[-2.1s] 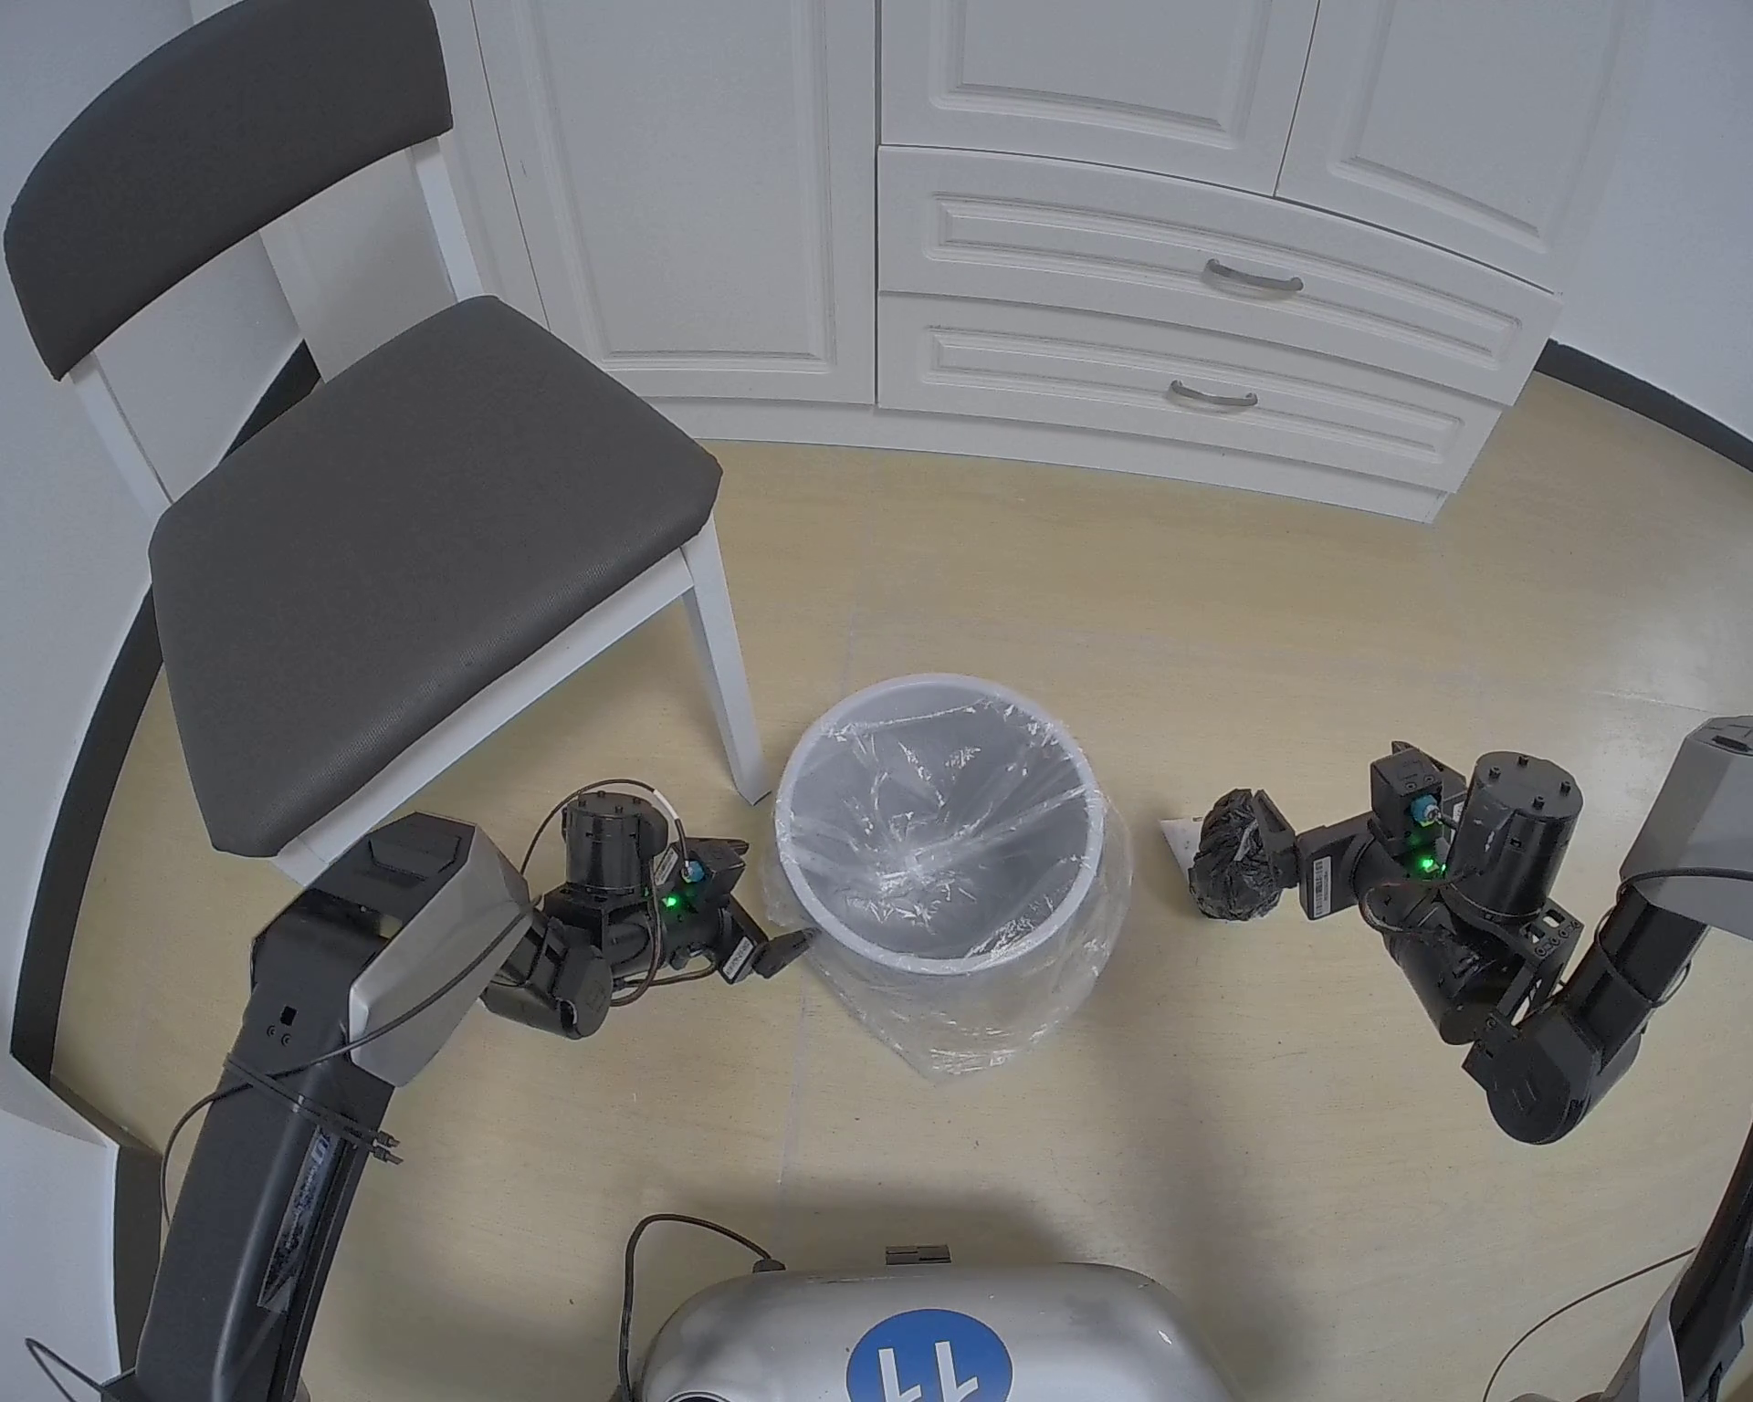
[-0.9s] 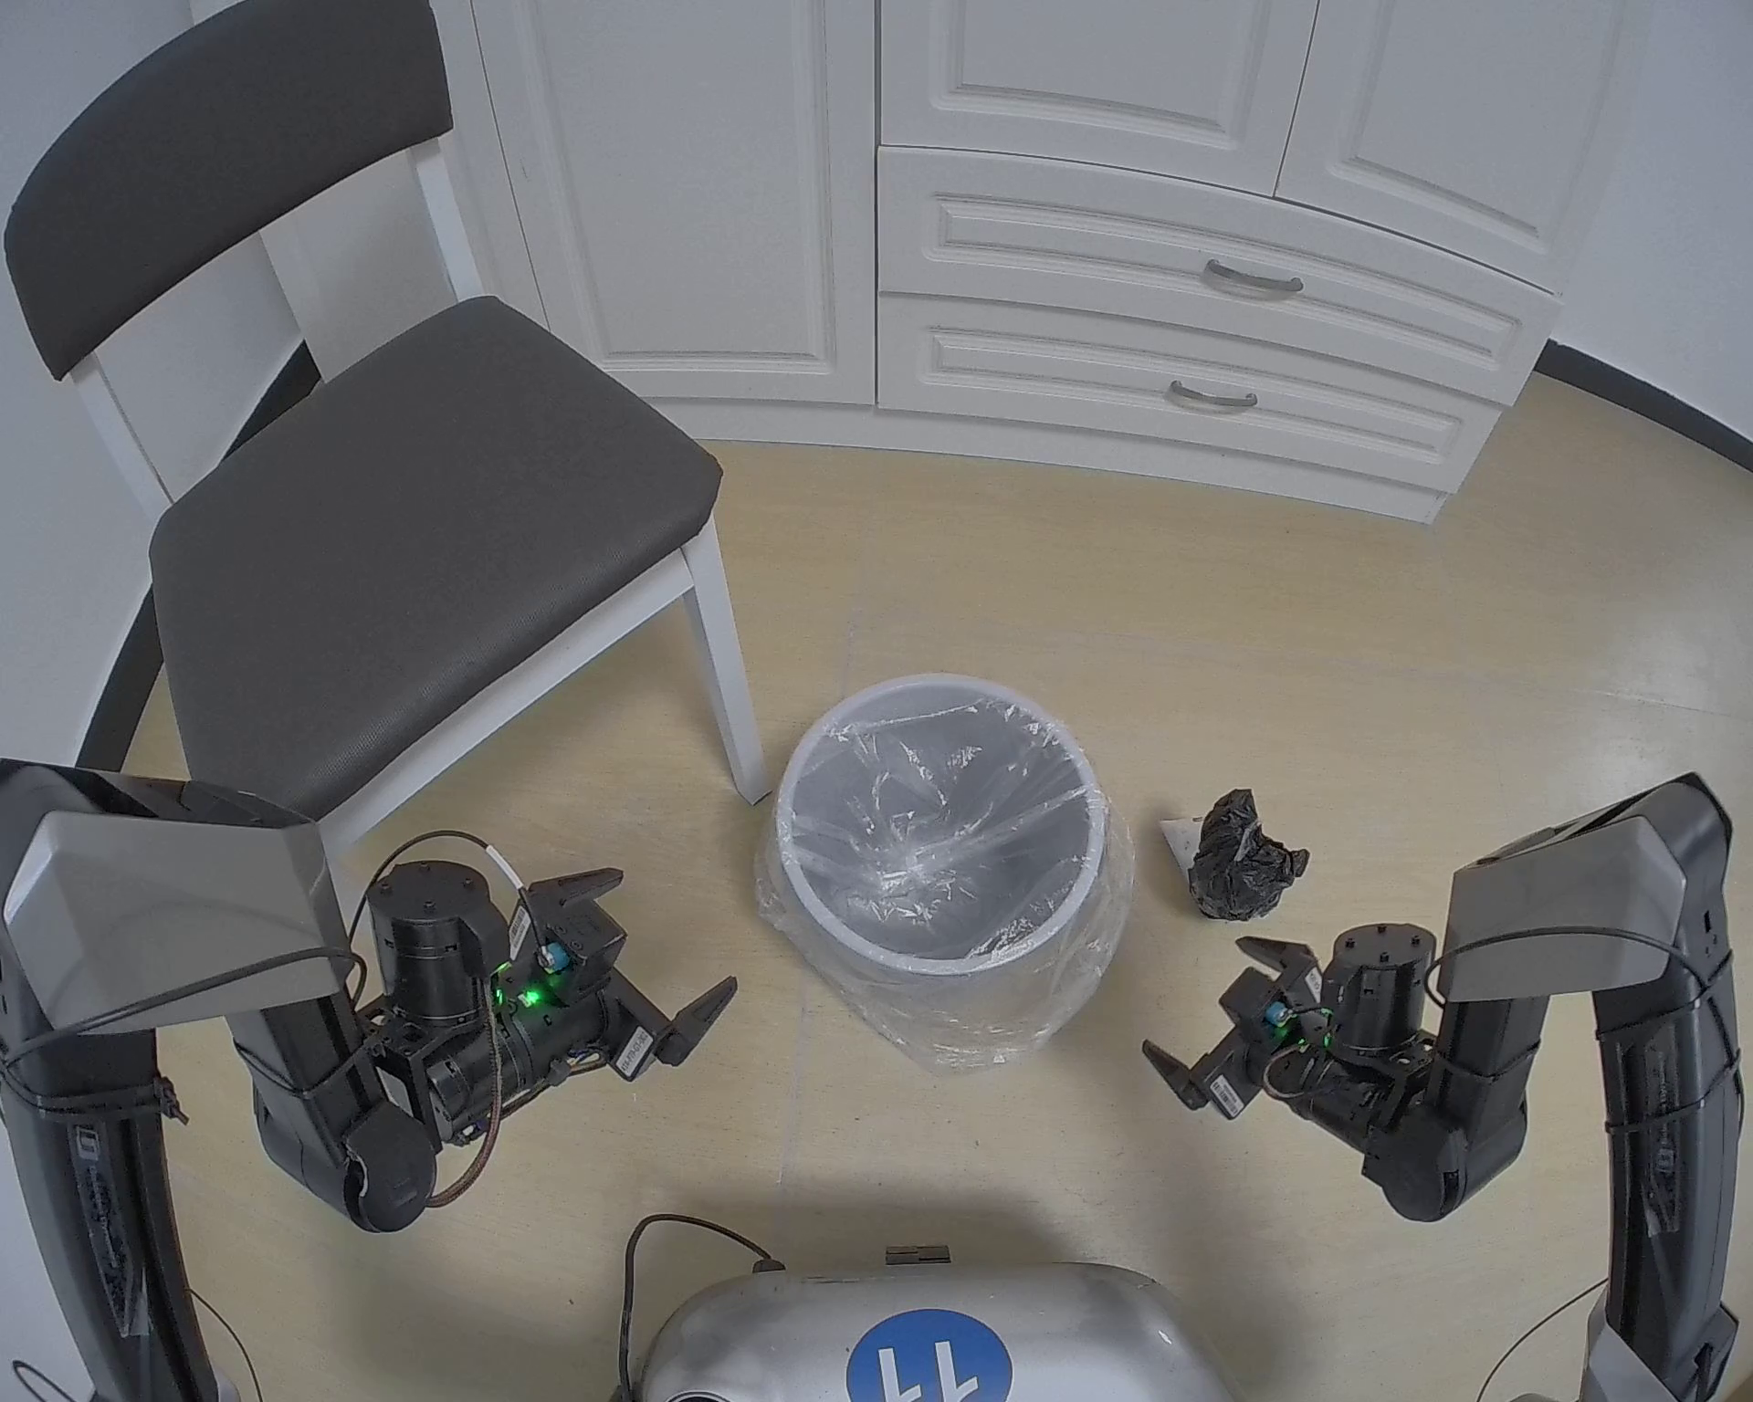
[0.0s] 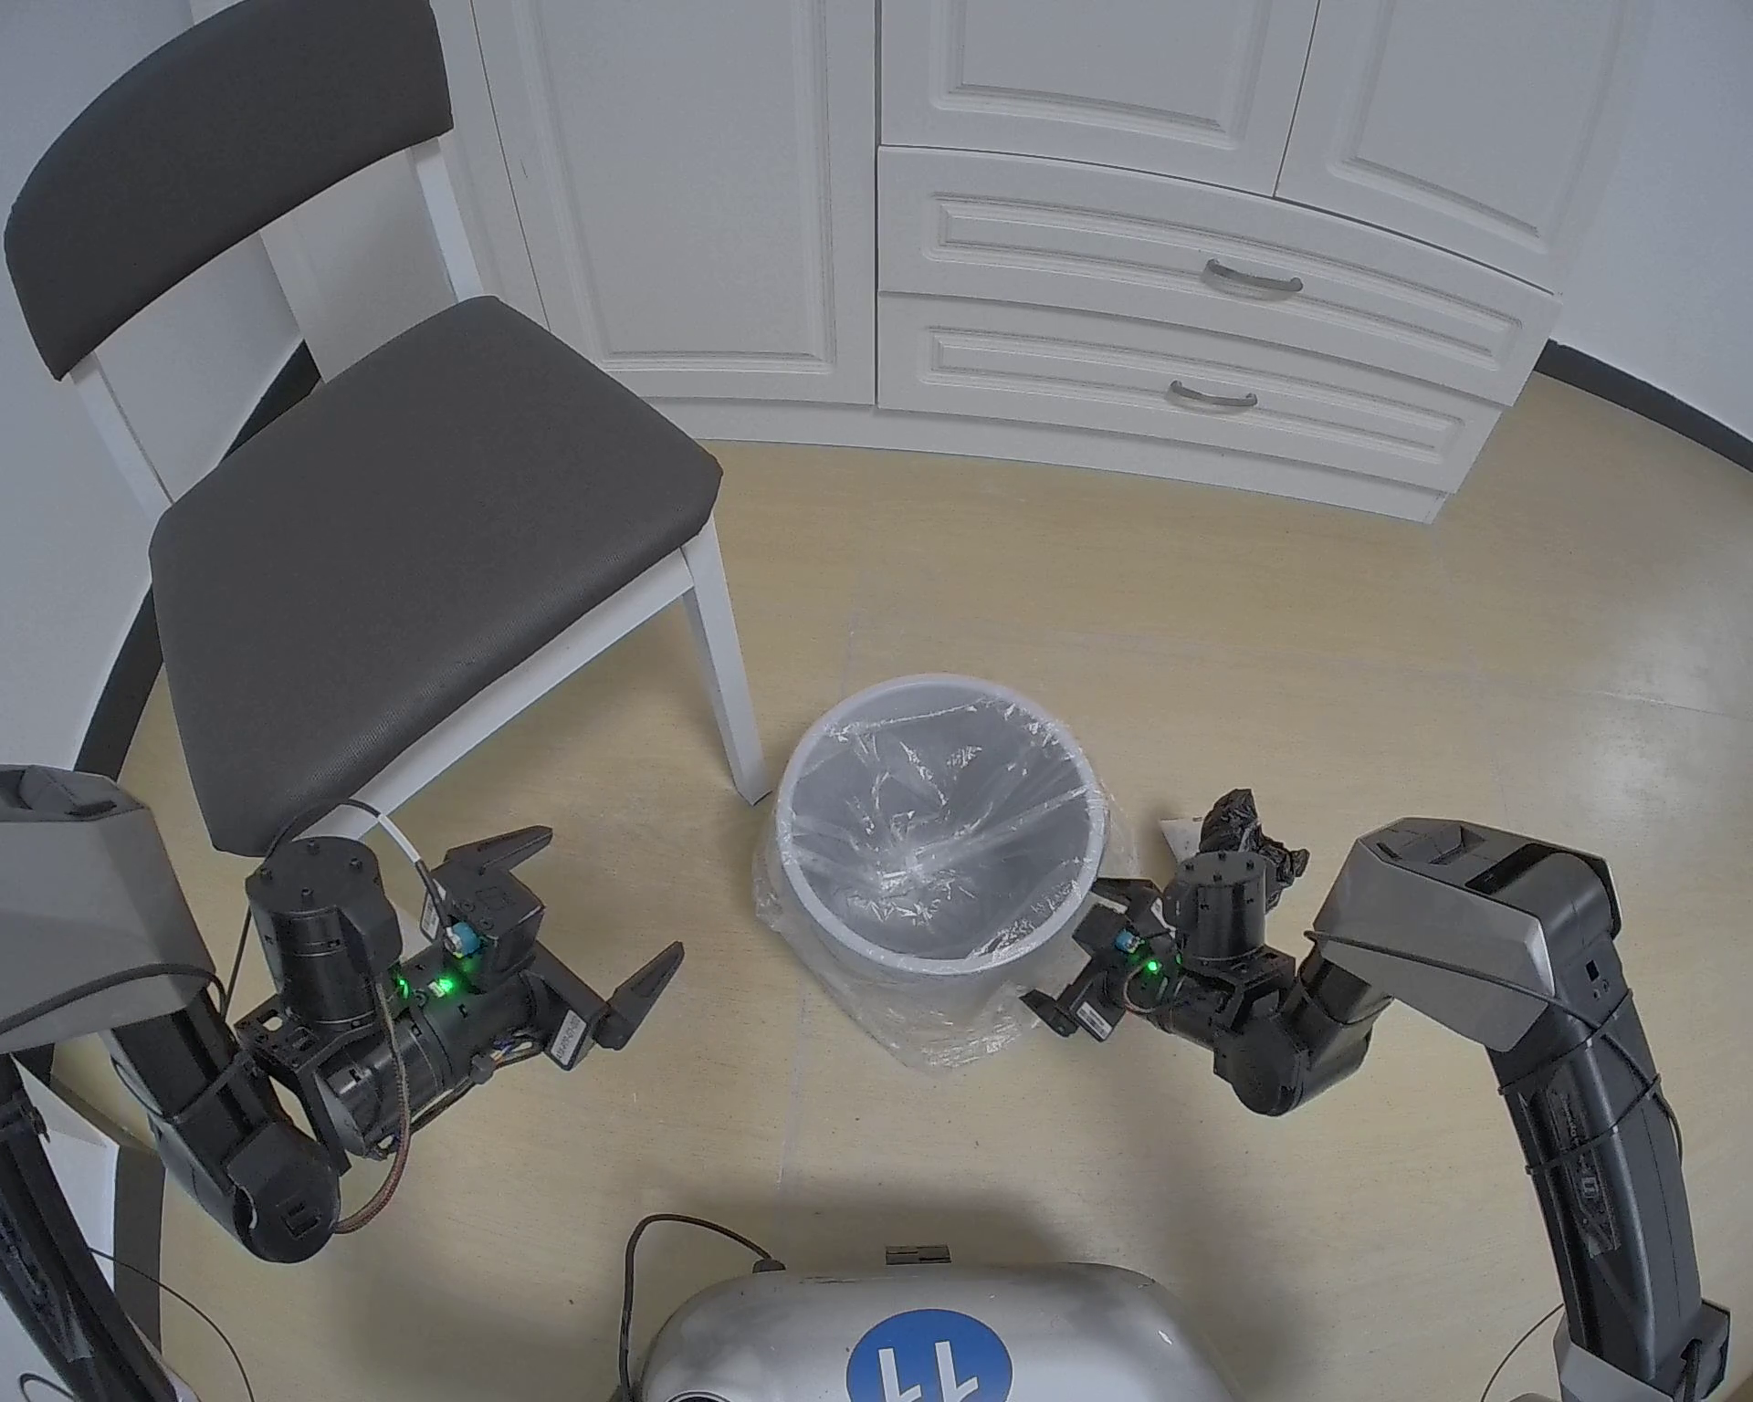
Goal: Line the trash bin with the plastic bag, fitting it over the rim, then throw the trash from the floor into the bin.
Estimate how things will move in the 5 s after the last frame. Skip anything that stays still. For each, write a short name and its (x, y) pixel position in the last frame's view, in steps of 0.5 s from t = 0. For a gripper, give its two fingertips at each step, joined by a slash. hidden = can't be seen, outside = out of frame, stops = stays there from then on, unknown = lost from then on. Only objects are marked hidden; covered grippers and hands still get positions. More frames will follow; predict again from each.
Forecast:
white round trash bin: (939, 833) (930, 812) (929, 808) (929, 808) (926, 805) (914, 803) stops
clear plastic bin liner: (942, 865) (930, 842) (924, 829) stops
robot's left gripper: (545, 843)/(671, 952) (377, 833)/(510, 932) (370, 820)/(504, 917) (386, 803)/(518, 899) (419, 756)/(555, 855) (465, 764)/(603, 872) (497, 800)/(639, 919) (457, 824)/(607, 932) (412, 823)/(568, 906) (389, 780)/(556, 856) (379, 762)/(550, 836)
robot's right gripper: (1018, 978)/(1088, 884) (1019, 932)/(1081, 848) (1050, 896)/(1054, 891) (1050, 898)/(1054, 894) (1033, 900)/(1037, 897) (1016, 927)/(1092, 873) (1072, 923)/(1148, 859) (1134, 808)/(1222, 735) (1249, 767)/(1359, 726) (1253, 683)/(1359, 694) (1213, 790)/(1302, 818)

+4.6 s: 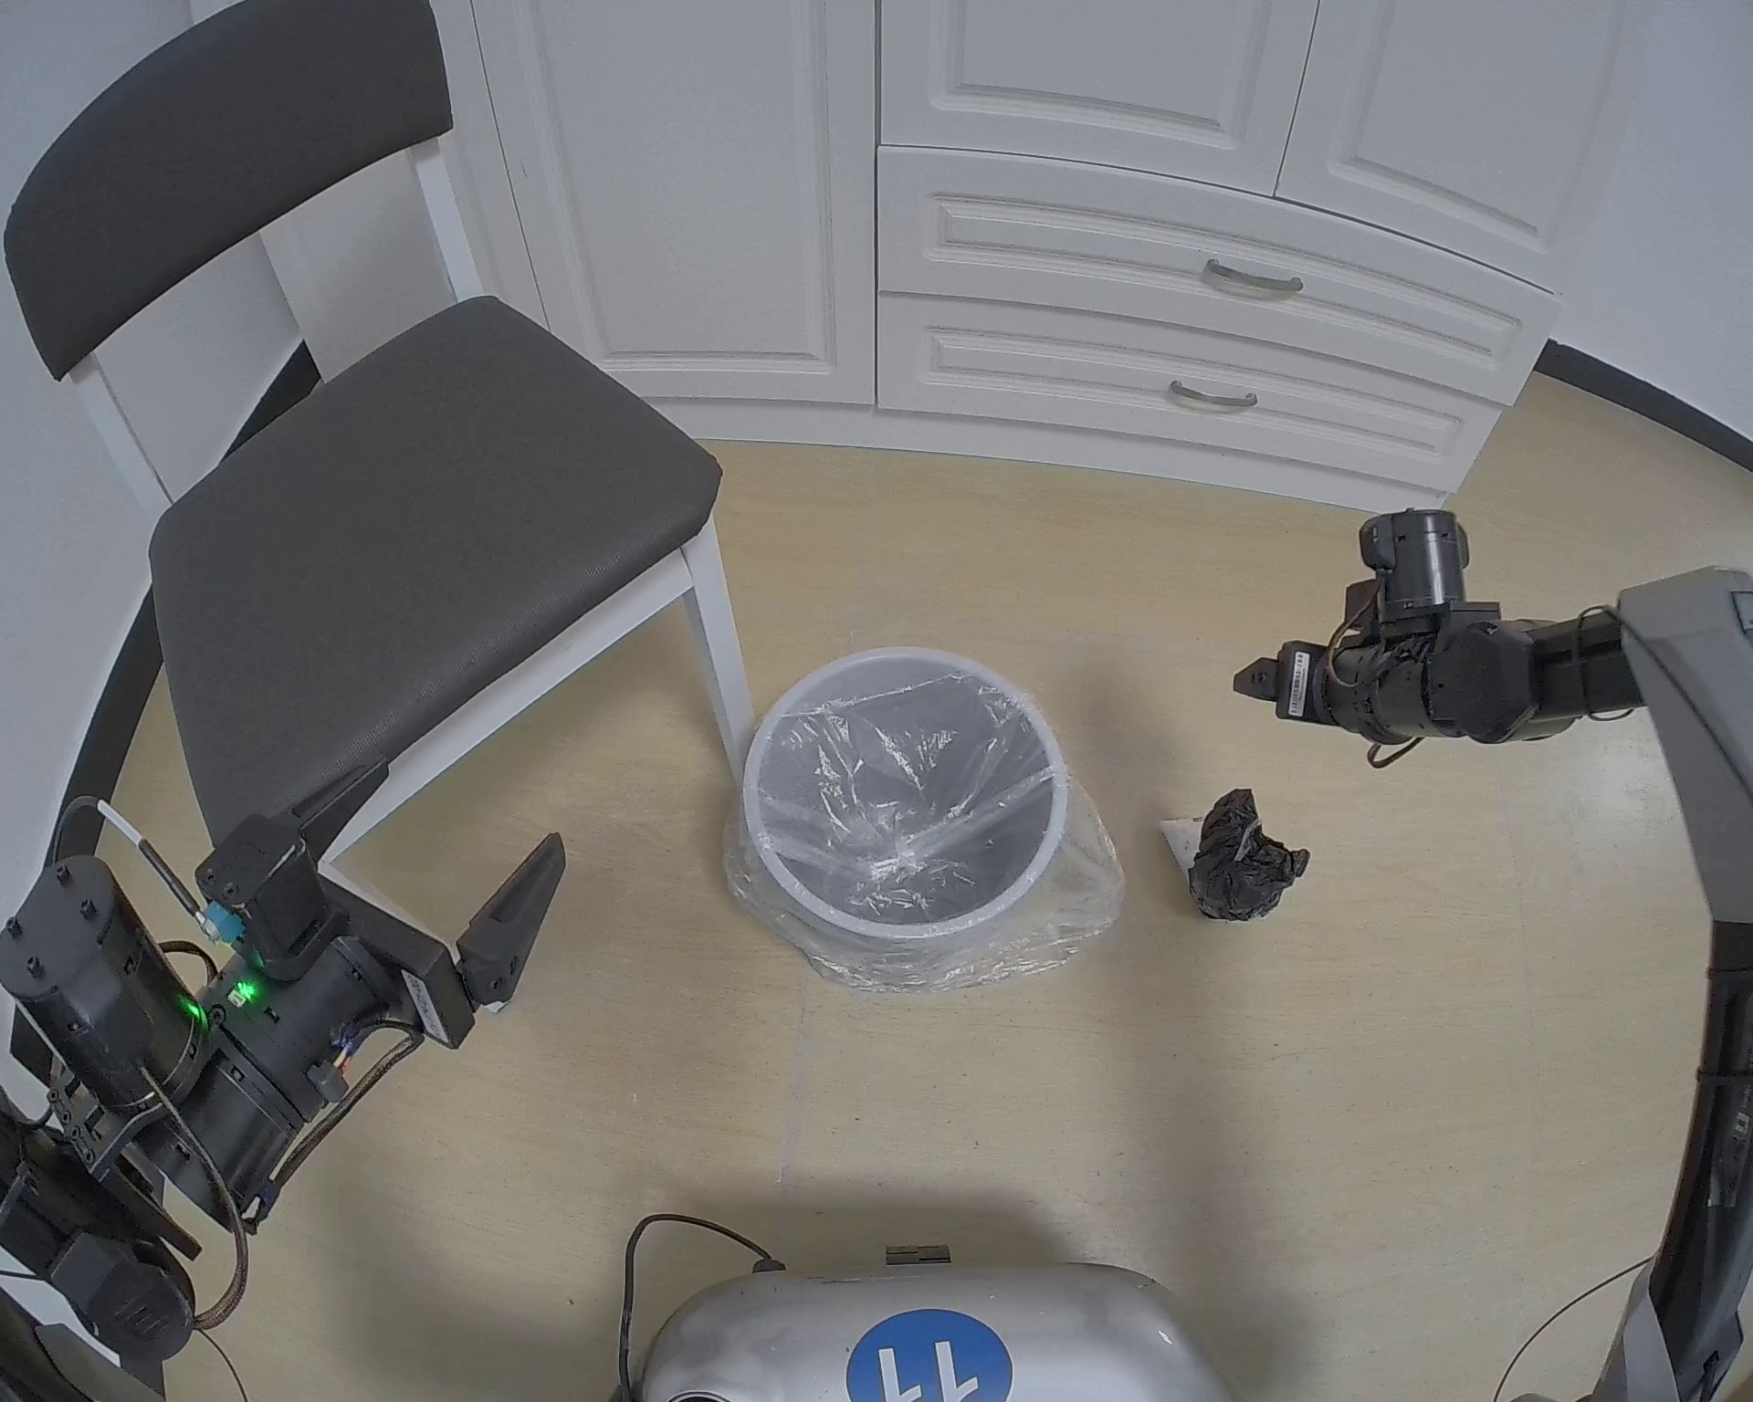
crumpled black plastic trash: (1244, 860) (1242, 865) (1241, 870) (1236, 876) (1224, 883) (1250, 865) (1286, 840) (1343, 803) (1406, 764) (1282, 687) (1073, 637)
white printed wrapper: (1200, 849) (1201, 851) (1202, 853) (1207, 852) (1219, 847) (1236, 832) (1254, 814) (1293, 754) (1339, 682) (1213, 605) (1017, 559)
robot's left gripper: (385, 773)/(554, 848) (378, 762)/(549, 836) (376, 768)/(546, 842) (370, 764)/(540, 838) (352, 751)/(524, 827) (334, 737)/(509, 816) (325, 736)/(499, 814) (310, 746)/(484, 827) (298, 740)/(473, 822) (291, 731)/(466, 814) (271, 707)/(450, 796)
robot's right gripper: (1241, 686)/(1344, 705) (1220, 811)/(1309, 833) (1210, 850)/(1298, 870) (1199, 891)/(1285, 905) (1186, 899)/(1269, 919) (1234, 888)/(1245, 891) (1271, 860)/(1282, 862) (1355, 775)/(1366, 772) (1395, 761)/(1406, 749) (1235, 692)/(1247, 693) (1034, 632)/(1052, 646)

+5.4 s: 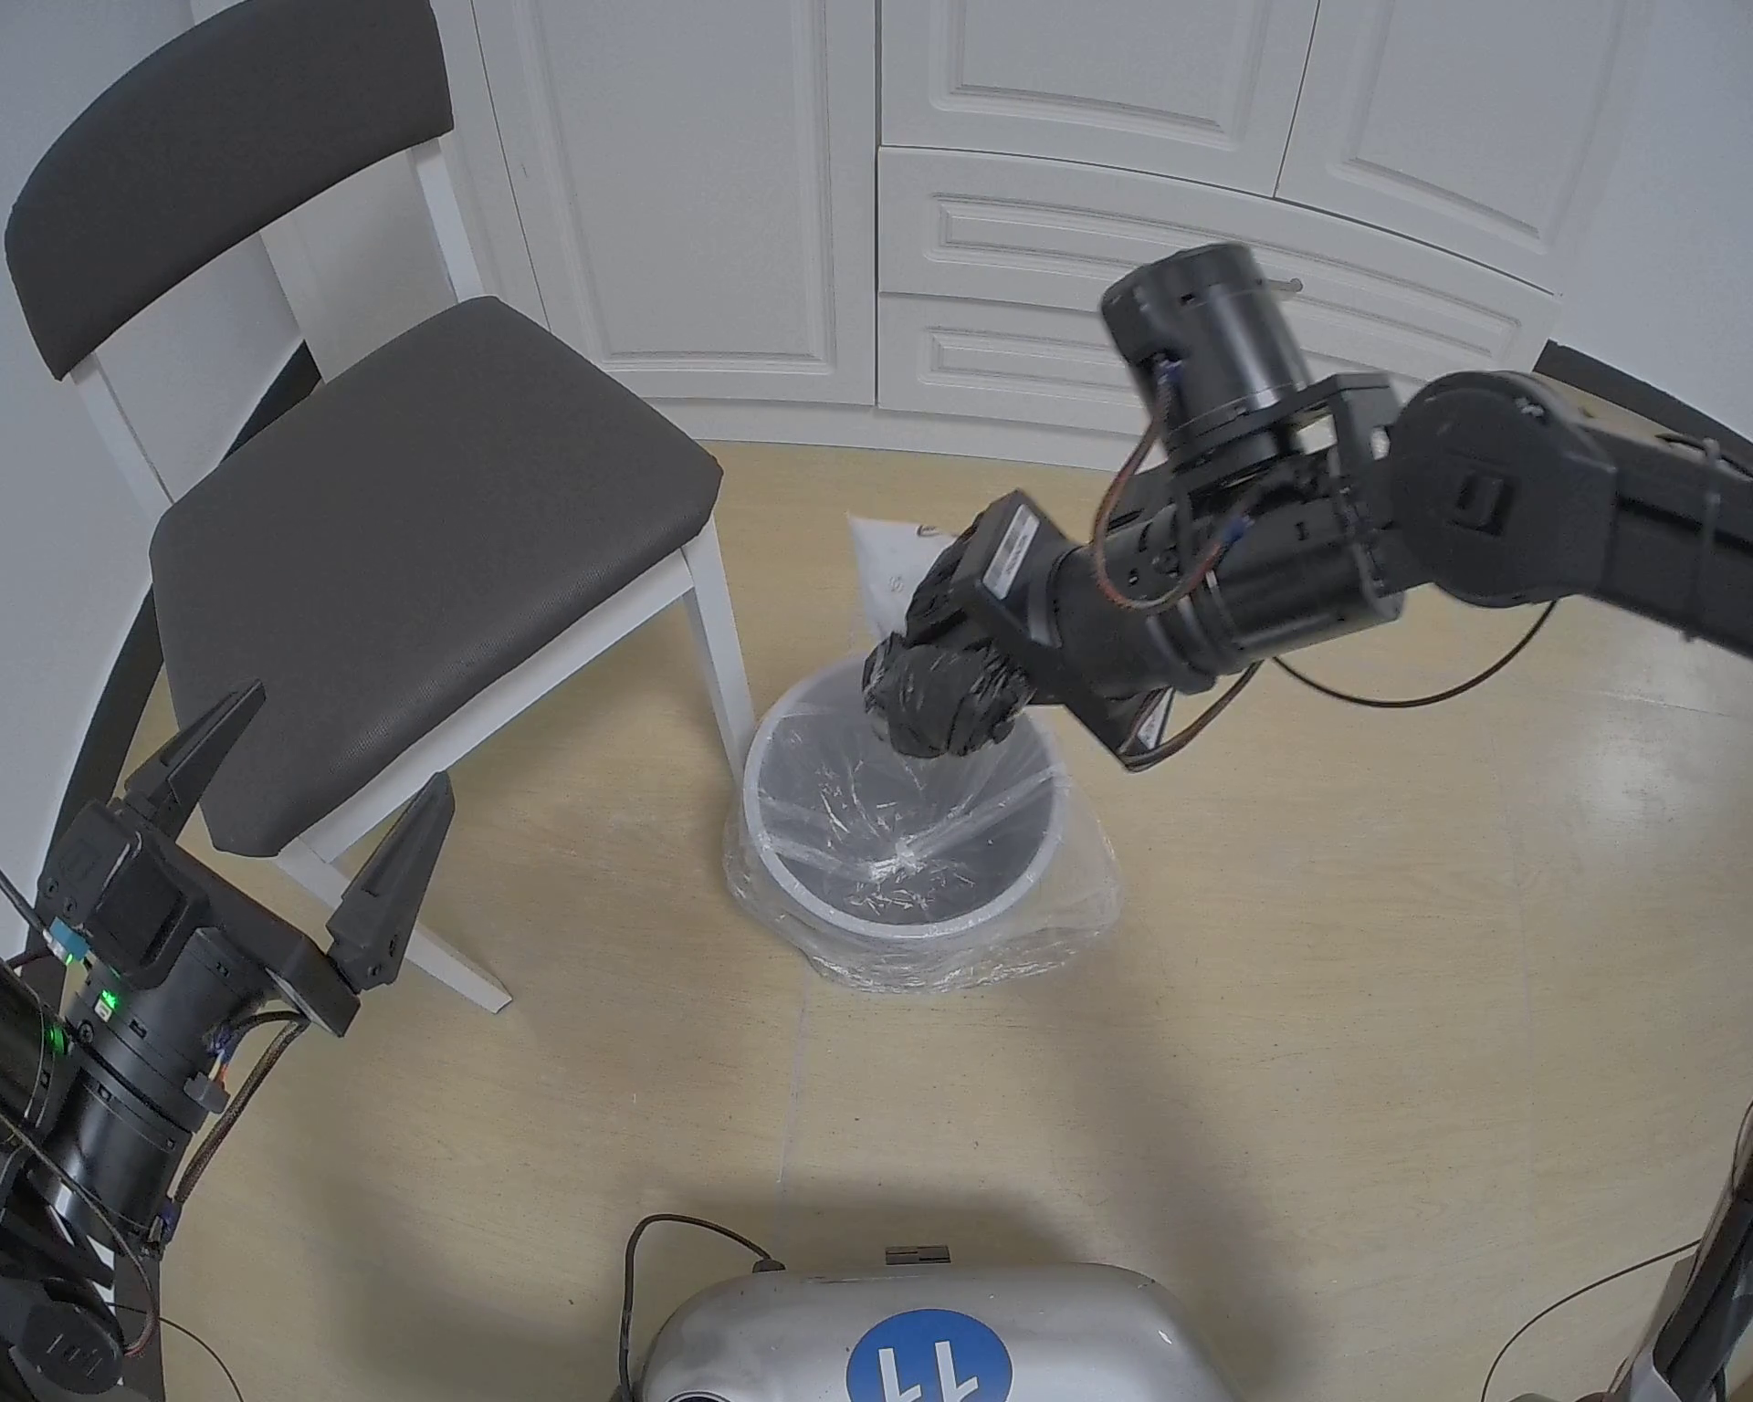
clear plastic bin liner: (920, 827) (920, 827) (920, 827) (917, 829) (909, 835) (896, 838) (876, 838) stops
crumpled black plastic trash: (950, 668) (907, 838) (903, 855) (899, 869) (898, 879) (904, 886) (912, 885) (888, 862) (869, 846) stops
white printed wrapper: (912, 594) (876, 767) (890, 789) (897, 805) (897, 814) (899, 824) (901, 824) (881, 795) (868, 778) hidden hidden
robot's left gripper: (260, 697)/(440, 787) (258, 698)/(437, 788) (258, 711)/(438, 806) (259, 725)/(440, 828) stops
robot's right gripper: (922, 681)/(940, 697) (887, 839)/(904, 850) (877, 837)/(891, 848) (886, 875)/(899, 885) (886, 882)/(898, 892) (895, 902)/(907, 911) (899, 887)/(912, 895) (860, 850)/(874, 860) (828, 824)/(895, 873) (809, 783)/(917, 869) (838, 737)/(952, 819)

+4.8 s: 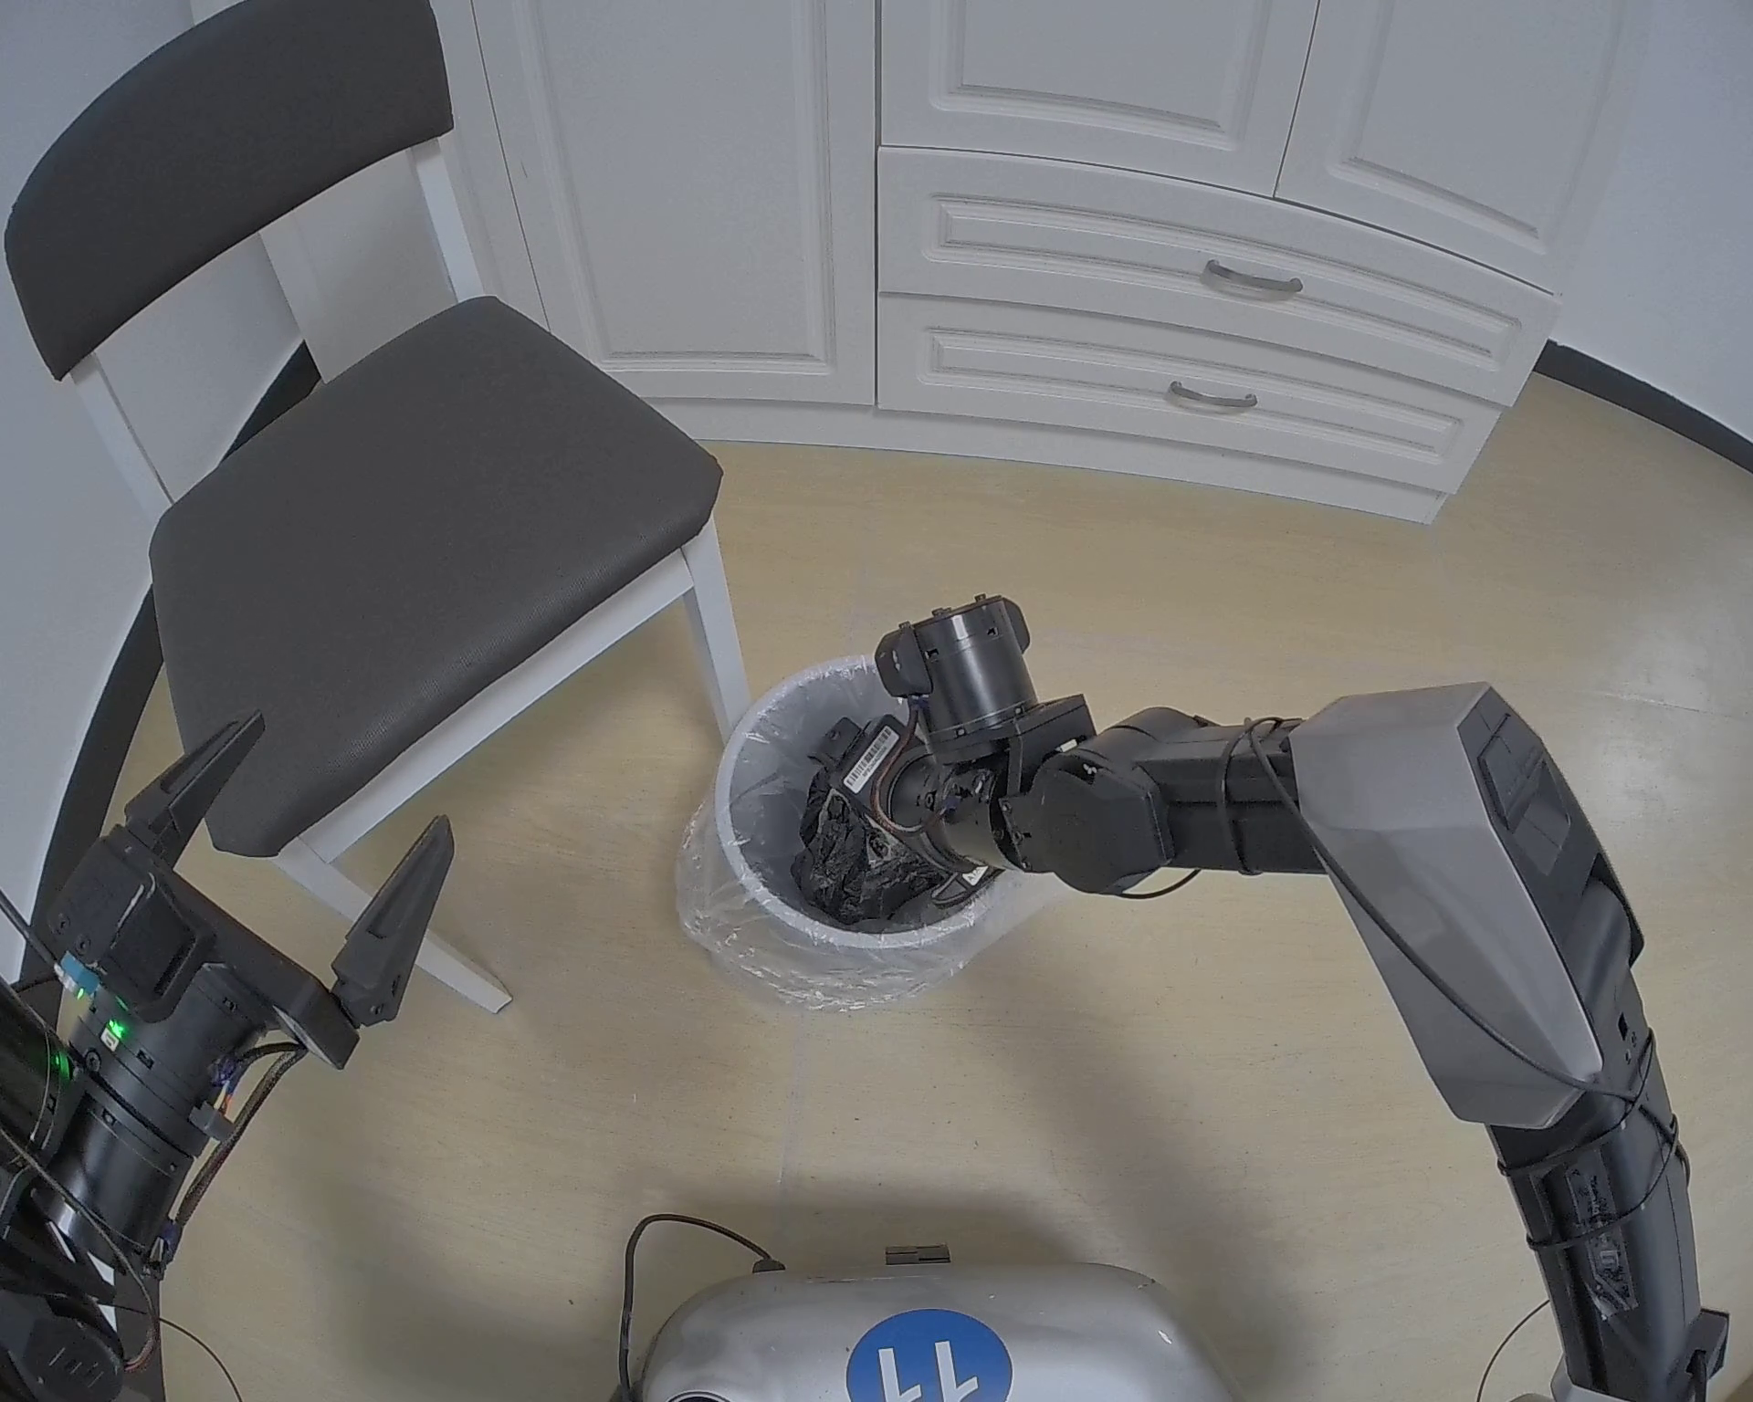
robot's left gripper: (261, 727)/(441, 831) (260, 727)/(441, 831) (259, 730)/(440, 834) (322, 777)/(507, 905) (461, 902)/(633, 1019) (492, 996)/(649, 1079) (541, 1029)/(680, 1061) (528, 966)/(646, 959) (578, 907)/(687, 889) (616, 891)/(725, 878) (567, 942)/(681, 938)
robot's right gripper: (820, 755)/(928, 843) (832, 736)/(957, 809) (837, 768)/(976, 811) (877, 789)/(1029, 774) (1015, 703)/(1172, 657) (1098, 677)/(1248, 636) (1127, 658)/(1274, 621) (1143, 632)/(1287, 603) (1161, 607)/(1304, 583) (1172, 601)/(1314, 580) (1181, 619)/(1321, 593)

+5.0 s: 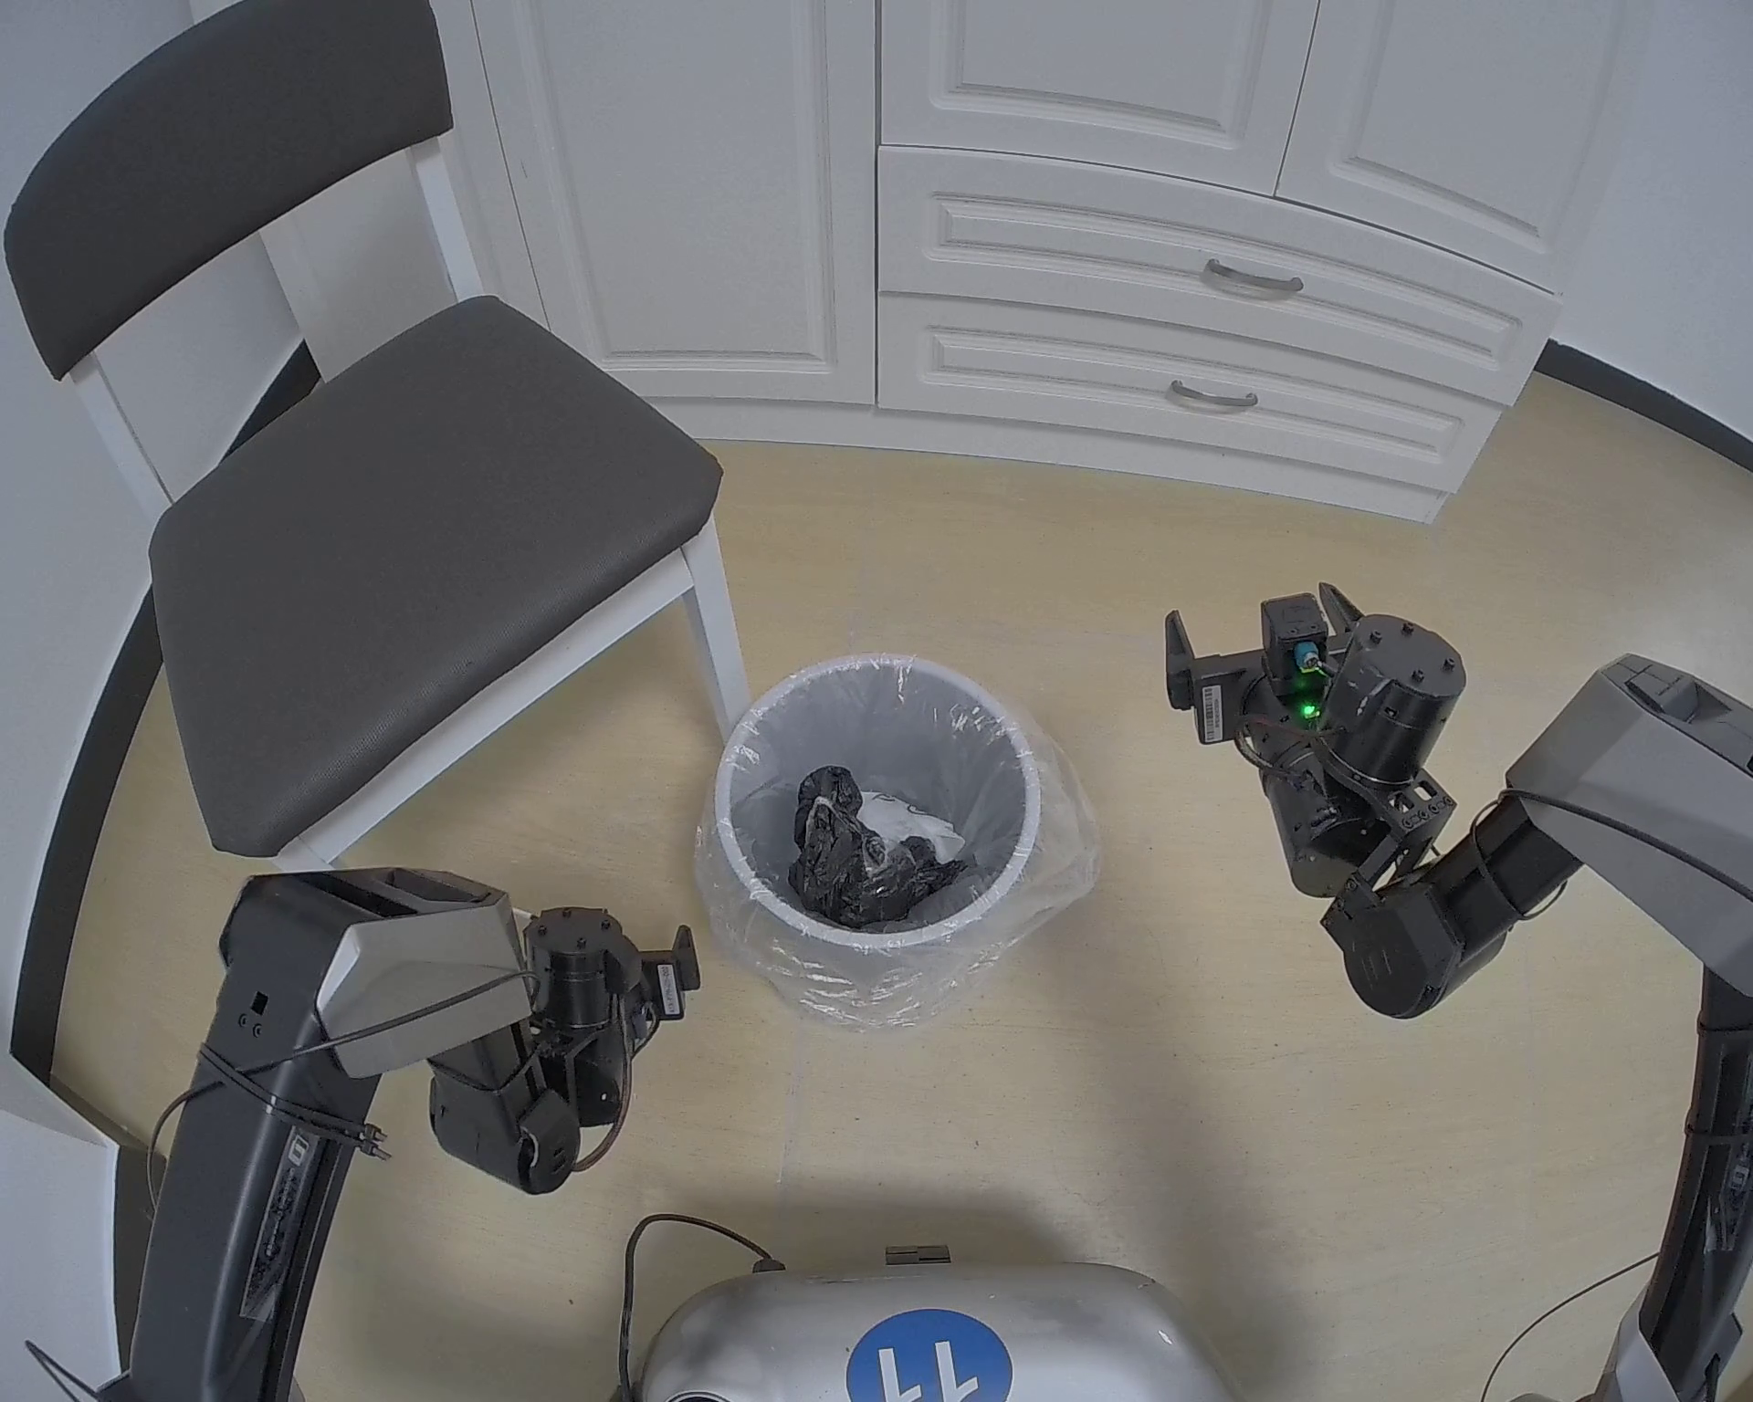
robot's left gripper: (567, 942)/(681, 938) (559, 1006)/(684, 1032) (508, 952)/(654, 992) (374, 879)/(530, 914) (237, 896)/(386, 932) (108, 911)/(241, 930) (32, 895)/(156, 901) outside/(54, 877) outside/(5, 897) outside outside/(8, 1053)
robot's right gripper: (1181, 619)/(1321, 593) (1235, 638)/(1377, 608) (1319, 663)/(1464, 629) (1357, 817)/(1494, 778) (1416, 920)/(1542, 897) (1463, 960)/(1581, 961) (1577, 996)/(1683, 992) (1731, 1009)/outside outside outside outside

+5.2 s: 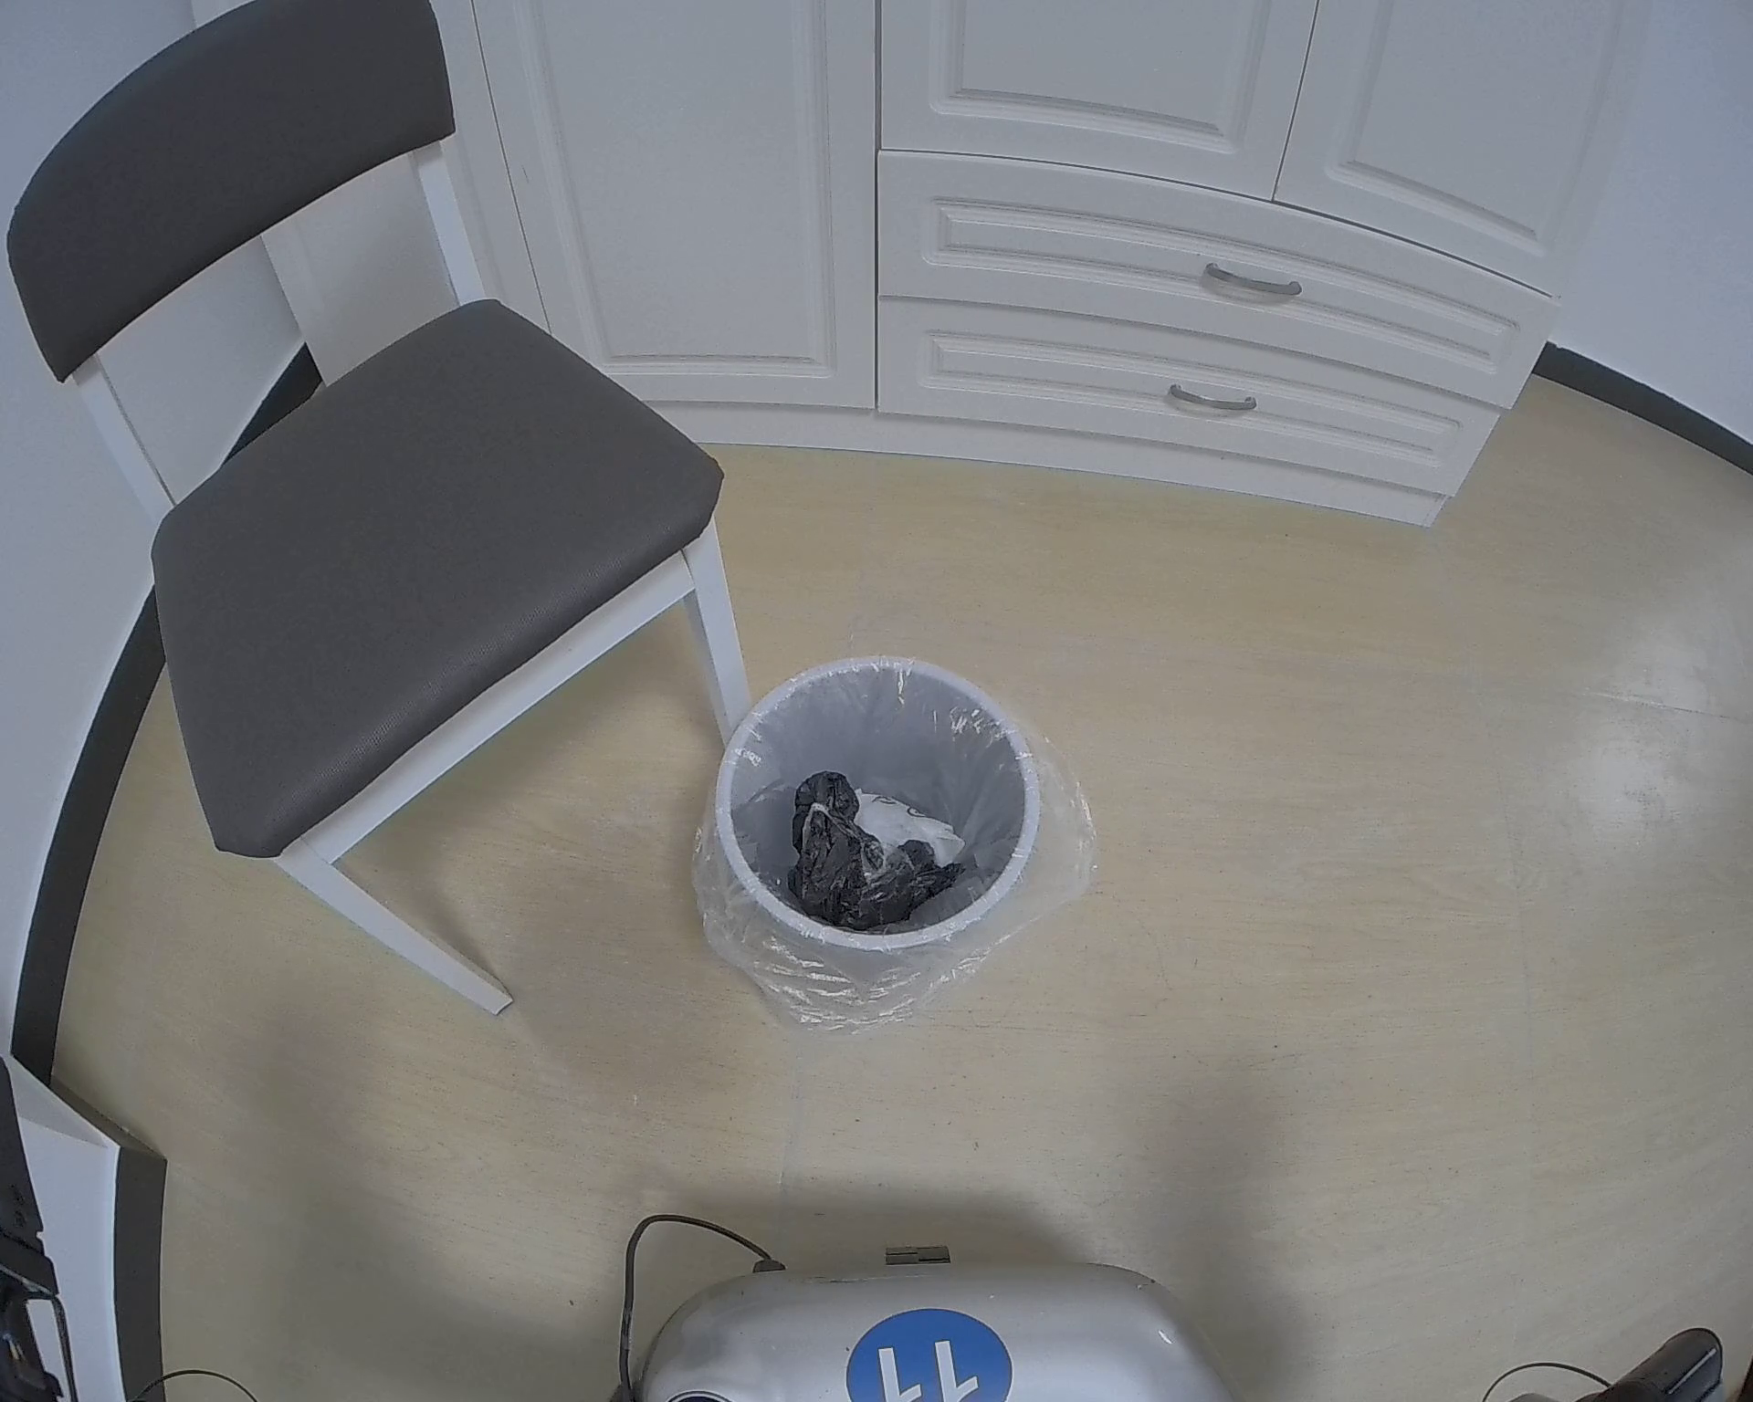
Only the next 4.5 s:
robot's left gripper: outside outside/(68, 1138) (60, 1166)/(176, 1216) (62, 1167)/(178, 1218) (62, 1167)/(178, 1218) (62, 1167)/(179, 1219) (75, 1174)/(201, 1237) stops
robot's right gripper: outside outside (1739, 1090)/outside (1700, 1128)/outside (1658, 1165)/outside (1662, 1160)/(1751, 1107) (1682, 1142)/outside (1642, 1182)/(1738, 1113) (1627, 1198)/(1724, 1128) (1629, 1195)/(1723, 1133)

